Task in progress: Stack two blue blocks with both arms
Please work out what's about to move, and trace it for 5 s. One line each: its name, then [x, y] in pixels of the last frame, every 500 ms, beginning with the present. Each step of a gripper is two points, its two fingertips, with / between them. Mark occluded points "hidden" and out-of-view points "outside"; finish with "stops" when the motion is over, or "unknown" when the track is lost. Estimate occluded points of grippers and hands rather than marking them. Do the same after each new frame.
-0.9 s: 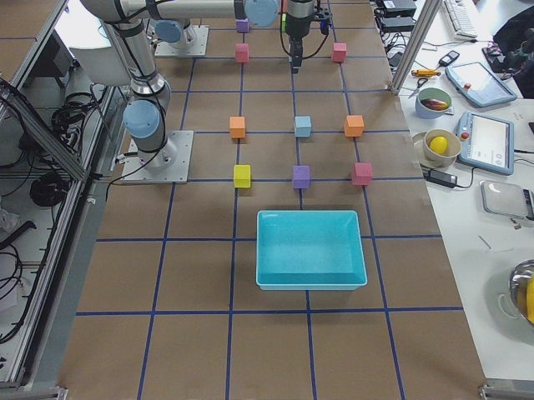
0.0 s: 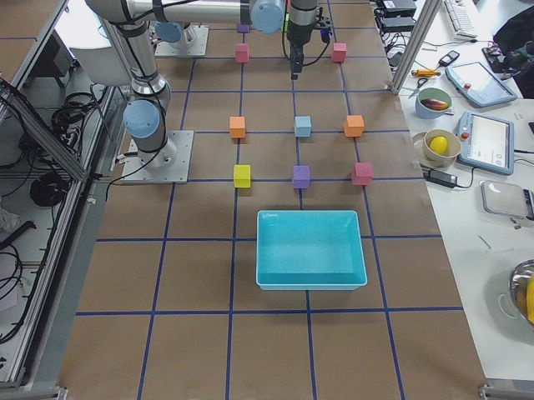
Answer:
light blue block: [303, 127] [303, 127] [303, 127] [303, 127] [305, 125] [307, 124] [314, 117] [323, 104] [333, 91] [334, 85] [332, 85]
left gripper: [295, 80]/[295, 74] [304, 106]/[304, 99] [308, 122]/[307, 114] [307, 129]/[306, 120] [309, 130]/[308, 121] [311, 129]/[311, 121] [317, 122]/[317, 114] [326, 108]/[326, 101] [335, 95]/[335, 88] [337, 90]/[337, 83] [335, 89]/[335, 82]
right gripper: outside [300, 32]/[300, 26] [299, 38]/[299, 32] [297, 50]/[297, 43] [298, 51]/[298, 44] [300, 50]/[300, 44] [301, 48]/[301, 42] [302, 46]/[302, 40] [303, 44]/[303, 38] [305, 42]/[305, 37] [309, 41]/[309, 36]

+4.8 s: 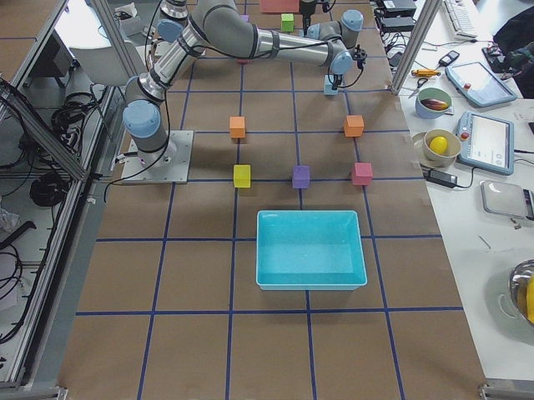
left gripper: [335, 89]/[335, 82] [336, 89]/[336, 82] [337, 88]/[337, 81] [337, 87]/[337, 80] [328, 87]/[328, 79] [319, 86]/[319, 79] [311, 84]/[311, 78] [307, 81]/[307, 75] [303, 78]/[303, 72] [301, 77]/[301, 71] [299, 76]/[299, 70]
right gripper: [306, 42]/[306, 36] [312, 41]/[312, 35] [317, 41]/[317, 35] [323, 41]/[323, 35] [328, 50]/[328, 44] [334, 59]/[334, 53] [338, 67]/[339, 61] [337, 72]/[338, 66] [336, 76]/[337, 70] stops

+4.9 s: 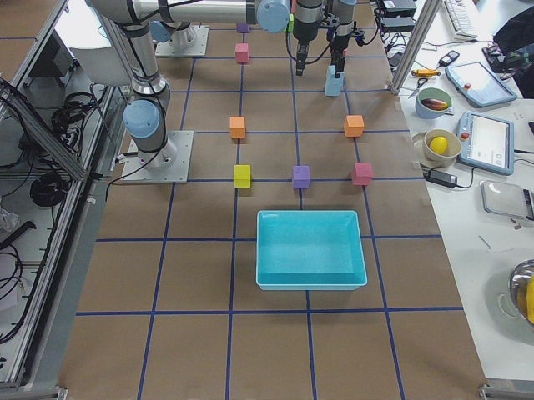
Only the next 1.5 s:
left gripper: [300, 76]/[300, 70] [295, 75]/[295, 69] [291, 75]/[291, 69] [287, 74]/[288, 68]

